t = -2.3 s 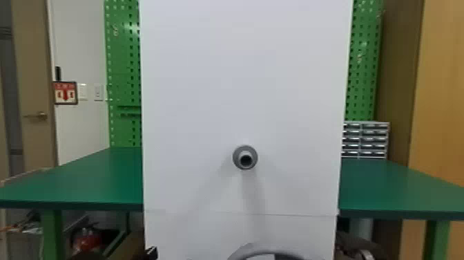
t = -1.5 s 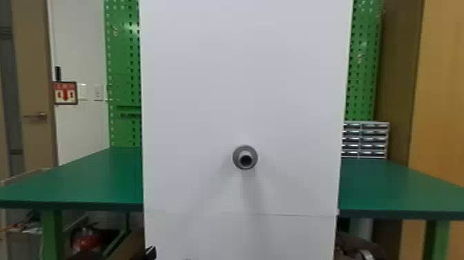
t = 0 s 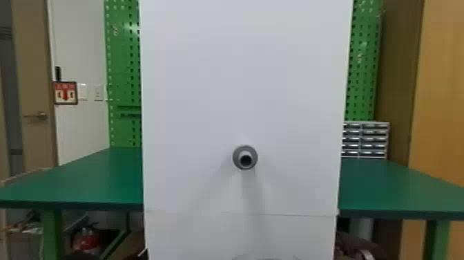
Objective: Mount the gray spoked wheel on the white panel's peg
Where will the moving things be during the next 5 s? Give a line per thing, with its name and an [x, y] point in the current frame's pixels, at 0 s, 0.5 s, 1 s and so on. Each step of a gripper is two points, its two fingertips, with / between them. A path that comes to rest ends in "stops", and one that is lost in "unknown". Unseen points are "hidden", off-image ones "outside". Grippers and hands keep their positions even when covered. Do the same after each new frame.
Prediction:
gray spoked wheel: hidden hidden hidden [259, 257] [248, 227] [237, 198] [232, 177] [237, 168] [243, 161] [247, 159] [249, 159]
robot's left gripper: [146, 247]/[178, 259] [145, 253]/outside [142, 255]/outside [142, 257]/outside [140, 258]/outside [142, 259]/outside stops
robot's right gripper: outside outside outside [308, 246]/[312, 245] [299, 211]/[303, 210] [286, 187]/[291, 187] [287, 173]/[292, 174] [294, 167]/[299, 167] [298, 162]/[303, 163] [303, 160]/[308, 161] [304, 160]/[309, 161]

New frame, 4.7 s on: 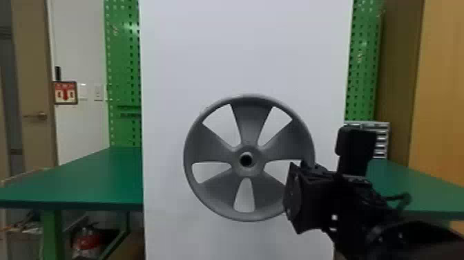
robot's left gripper: [144, 259]/outside [144, 259]/outside [145, 259]/outside outside [150, 256]/outside [161, 258]/outside [164, 258]/outside stops

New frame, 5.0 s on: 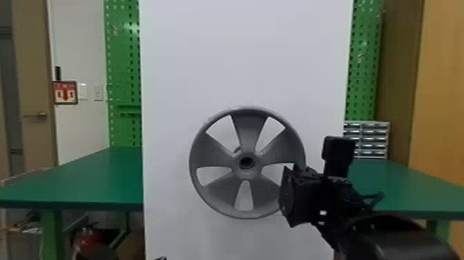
robot's right gripper: [296, 163]/[301, 164] [294, 163]/[298, 163] [294, 163]/[298, 164] [294, 164]/[298, 165] [297, 168]/[301, 168] [297, 166]/[301, 167] [295, 163]/[299, 164] [290, 161]/[307, 166] [284, 162]/[319, 173] [283, 163]/[319, 174] [276, 163]/[314, 173]

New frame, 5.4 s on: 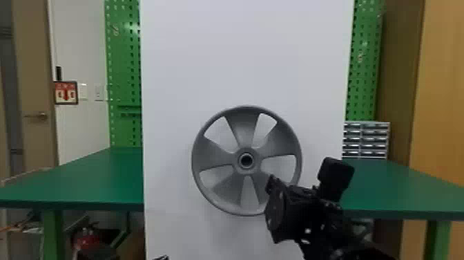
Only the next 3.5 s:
robot's right gripper: [272, 174]/[311, 183] [264, 196]/[303, 204] [270, 237]/[312, 242] outside outside outside outside outside

